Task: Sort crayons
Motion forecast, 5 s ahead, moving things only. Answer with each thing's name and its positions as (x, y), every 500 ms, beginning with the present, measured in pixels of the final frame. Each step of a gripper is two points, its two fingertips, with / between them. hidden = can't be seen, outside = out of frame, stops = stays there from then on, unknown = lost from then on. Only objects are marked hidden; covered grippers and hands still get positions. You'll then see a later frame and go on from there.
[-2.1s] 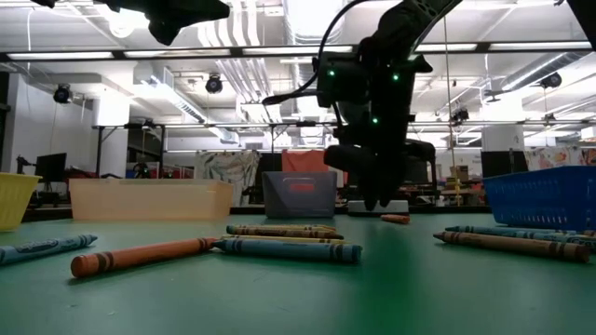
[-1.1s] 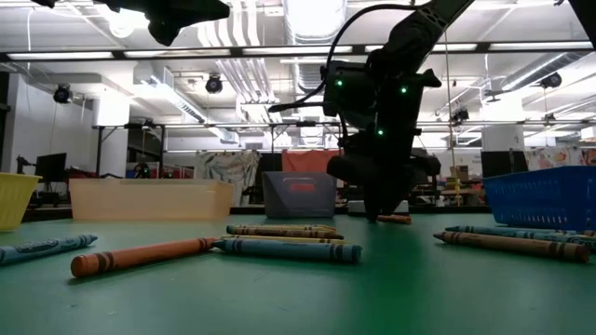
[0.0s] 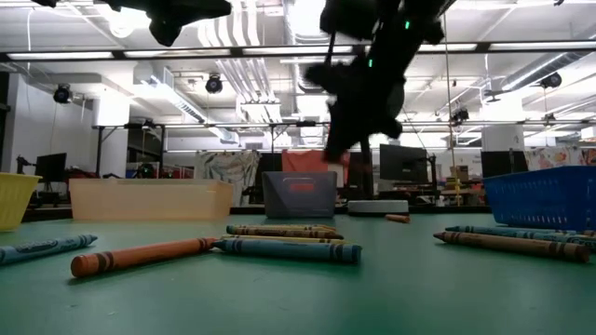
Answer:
orange crayon: (333, 160) (413, 101) (557, 140) hidden hidden hidden hidden hidden hidden hidden hidden
robot's left gripper: (228, 9)/(228, 9) (233, 13)/(233, 13) (234, 12)/(234, 12) (234, 14)/(234, 14) (230, 47)/(230, 47) (137, 87)/(137, 87) (76, 149)/(77, 149) (63, 214)/(78, 217) (62, 239)/(75, 246) (75, 222)/(75, 223) (82, 104)/(82, 104)
robot's right gripper: (328, 160)/(328, 160) (394, 86)/(394, 86) (557, 142)/(557, 142) (540, 149)/(543, 147) (458, 112)/(460, 111) (442, 108)/(442, 106) (441, 108)/(441, 106) (447, 104)/(445, 103) (443, 99)/(441, 98) (441, 104)/(439, 104) (433, 110)/(431, 110)

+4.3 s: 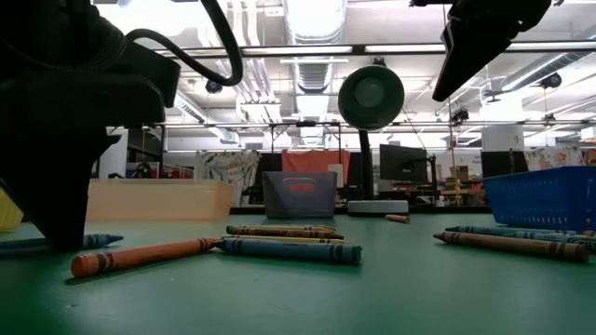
robot's left gripper: (73, 239)/(73, 240) (88, 131)/(88, 131) (49, 119)/(49, 119) outside outside (30, 112)/(32, 112) (176, 66)/(176, 67) (197, 98)/(197, 100) (217, 87)/(217, 86) (223, 93)/(222, 92) (224, 93)/(224, 94)
robot's right gripper: (439, 99)/(437, 99) (440, 113)/(438, 112) (423, 105)/(422, 105) (404, 93)/(404, 95) (390, 94)/(391, 96) (381, 91)/(382, 93) (355, 90)/(359, 95) (380, 151)/(382, 151) (392, 170)/(396, 169) (391, 197)/(401, 194) (390, 210)/(400, 208)

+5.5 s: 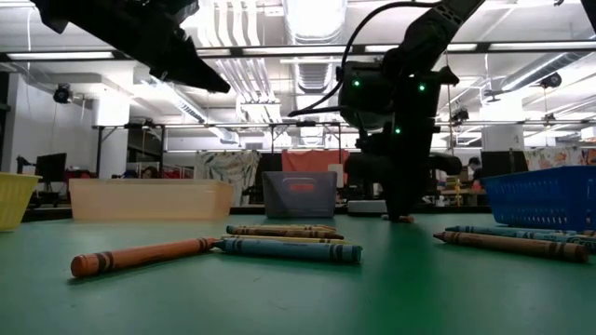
orange crayon: (398, 219) (381, 197) (327, 166) (326, 136) (471, 125) (564, 132) (572, 140) hidden hidden hidden hidden
robot's left gripper: (227, 88)/(227, 88) (230, 84)/(230, 83) (239, 92)/(240, 91) (237, 88)/(237, 87) (241, 77)/(242, 76) (245, 67)/(246, 66) (246, 63)/(246, 63) (244, 68)/(244, 68) (234, 66)/(232, 64) (224, 57)/(221, 52) (239, 100)/(237, 95)
robot's right gripper: (396, 224)/(402, 223) (379, 200)/(380, 200) (309, 156)/(309, 156) (309, 141)/(309, 142) (452, 111)/(452, 112) outside (594, 137)/(594, 137) (561, 144)/(568, 142) (538, 125)/(546, 126) (446, 89)/(446, 92) (403, 56)/(401, 59)

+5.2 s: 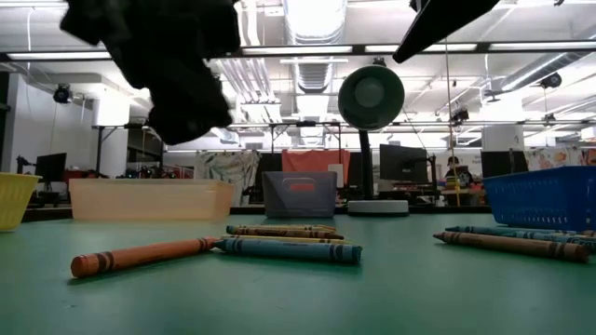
brown crayon: (288, 234) (288, 234) (288, 234) (288, 234) (288, 234) (282, 235) (259, 216) (272, 125) (271, 146) (272, 145) (277, 150)
robot's left gripper: (221, 119)/(220, 112) (277, 128)/(273, 126) (281, 172)/(278, 173) (273, 187)/(265, 193) (285, 226)/(277, 237) (281, 239)/(279, 241) (262, 207)/(262, 207) (276, 121)/(276, 121) (270, 145)/(270, 145) (271, 142)/(271, 142) (276, 147)/(276, 147)
robot's right gripper: (400, 58)/(397, 60) (402, 64)/(399, 65) (410, 82)/(408, 83) (402, 75)/(401, 77) (402, 74)/(400, 76) (401, 73)/(400, 75) (401, 73)/(400, 76) (401, 73)/(399, 75) (393, 77)/(393, 79) (369, 81)/(369, 82) (329, 54)/(331, 55)

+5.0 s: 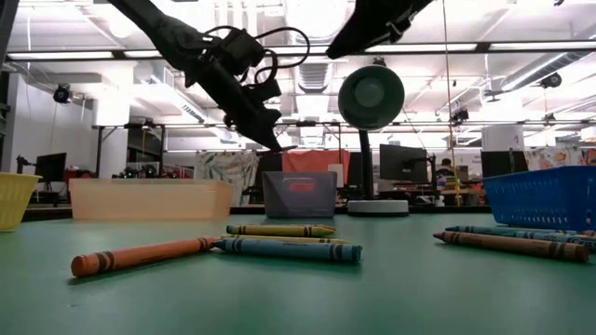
blue crayon: (509, 232) (509, 232) (509, 232) (509, 232) (509, 232) (509, 232) (509, 232) (509, 232) (509, 232) (507, 232) (495, 231)
robot's left gripper: (276, 147)/(276, 147) (283, 142)/(284, 142) (285, 135)/(289, 135) (284, 99)/(287, 96) (255, 76)/(255, 71) (260, 63)/(259, 58) (260, 64)/(259, 59) (260, 64)/(260, 58) (260, 64)/(260, 58) (260, 64)/(260, 58) (264, 52)/(264, 45)
robot's right gripper: (329, 54)/(331, 55) (320, 43)/(323, 45) (321, 45)/(323, 47) (324, 37)/(327, 44) (364, 103)/(368, 108) (431, 156)/(435, 162) (467, 149)/(471, 151) (494, 173)/(496, 173) (487, 204)/(491, 201) (479, 244)/(480, 236) (450, 235)/(450, 235)

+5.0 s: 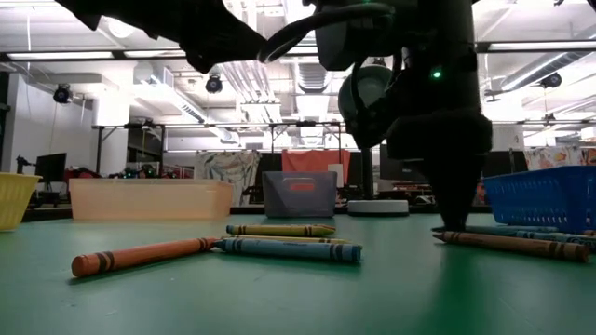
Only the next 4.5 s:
blue crayon: (495, 231) (390, 130) hidden hidden hidden hidden hidden (116, 107) (45, 98) (8, 140)
robot's left gripper: (264, 52)/(264, 45) (267, 25)/(265, 17) outside outside outside outside (227, 21)/(227, 21) (97, 111)/(97, 111) outside outside
robot's right gripper: (450, 235)/(450, 235) (363, 123)/(363, 123) outside outside outside outside outside outside outside outside/(280, 10)

